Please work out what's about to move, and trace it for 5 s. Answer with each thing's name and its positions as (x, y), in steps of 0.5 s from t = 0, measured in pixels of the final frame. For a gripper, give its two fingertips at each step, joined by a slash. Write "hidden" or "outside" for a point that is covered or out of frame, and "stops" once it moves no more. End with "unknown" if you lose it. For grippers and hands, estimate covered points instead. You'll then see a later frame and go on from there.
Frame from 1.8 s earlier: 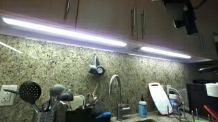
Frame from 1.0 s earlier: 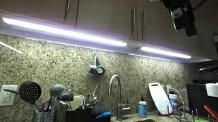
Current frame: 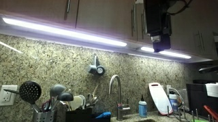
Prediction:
gripper: (165, 49)/(158, 51) (139, 62)/(130, 64) (115, 64)/(98, 63) (112, 65)/(91, 65) (110, 70)/(89, 72) (108, 71)/(87, 74) (92, 98)/(73, 107) (74, 109)/(52, 117) (65, 112)/(39, 118) (66, 117)/outside outside

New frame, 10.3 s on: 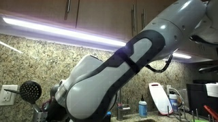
teal watering can: hidden hidden hidden hidden (22, 120) (42, 118) (67, 116) (81, 112) (89, 108) (89, 111) (98, 112)
gripper: outside outside outside outside outside (69, 121)/outside (92, 112)/(91, 113) (109, 109)/(109, 110) (113, 105)/(113, 105) (113, 107)/(112, 107) (121, 109)/(120, 109)

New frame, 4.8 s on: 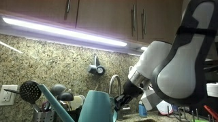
teal watering can: (93, 113) (106, 112) (116, 110) (125, 108) (126, 108) (126, 108) (128, 112) (130, 114) (133, 116) (136, 117) (137, 118)
gripper: (116, 109)/(116, 109) (126, 107)/(126, 107) (135, 102)/(134, 103) (142, 102)/(141, 102) (143, 103)/(142, 103) (143, 103)/(142, 103) (144, 106)/(144, 106) (147, 109)/(146, 109) (149, 109)/(149, 110) (152, 111)/(151, 111) (152, 113)/(152, 113)

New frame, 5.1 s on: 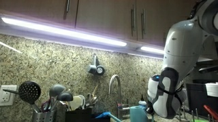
teal watering can: (138, 119) (138, 119) (143, 120) (145, 121) (145, 121) hidden hidden (136, 121) (136, 121) hidden hidden
gripper: (152, 113)/(152, 114) (153, 114)/(152, 115) (158, 121)/(158, 121) outside outside outside outside outside outside outside outside

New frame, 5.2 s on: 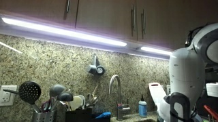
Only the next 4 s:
gripper: outside outside outside outside (151, 115)/outside (143, 104)/(138, 115) (145, 97)/(137, 106) (150, 96)/(140, 103) (150, 93)/(140, 97)

